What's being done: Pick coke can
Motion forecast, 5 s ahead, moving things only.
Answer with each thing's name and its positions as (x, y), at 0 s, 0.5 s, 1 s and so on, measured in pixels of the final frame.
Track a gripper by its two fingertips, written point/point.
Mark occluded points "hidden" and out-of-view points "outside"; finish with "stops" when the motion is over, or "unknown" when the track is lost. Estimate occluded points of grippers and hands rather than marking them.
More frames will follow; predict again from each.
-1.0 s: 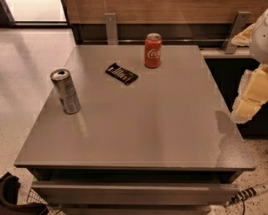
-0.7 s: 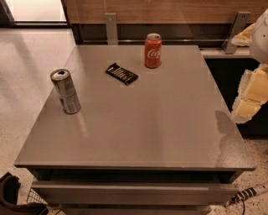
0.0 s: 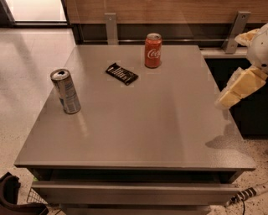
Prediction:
robot gripper: (218, 105)/(236, 39) (197, 91)/(227, 40) (175, 66)/(215, 33) (169, 60)/(209, 31) (163, 58)/(199, 32) (158, 59)/(189, 34) (155, 60)/(183, 36) (148, 58)/(175, 36) (142, 53)/(160, 39) (145, 50)/(151, 42) (144, 50)/(149, 42)

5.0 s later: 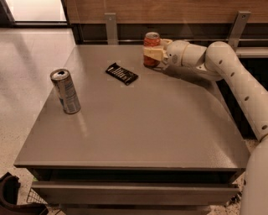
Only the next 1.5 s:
red coke can: (152, 50) (152, 46) (153, 43) (153, 41)
robot gripper: (144, 50)/(149, 42) (143, 47)/(149, 39) (143, 44)/(150, 35) (143, 42)/(150, 32)

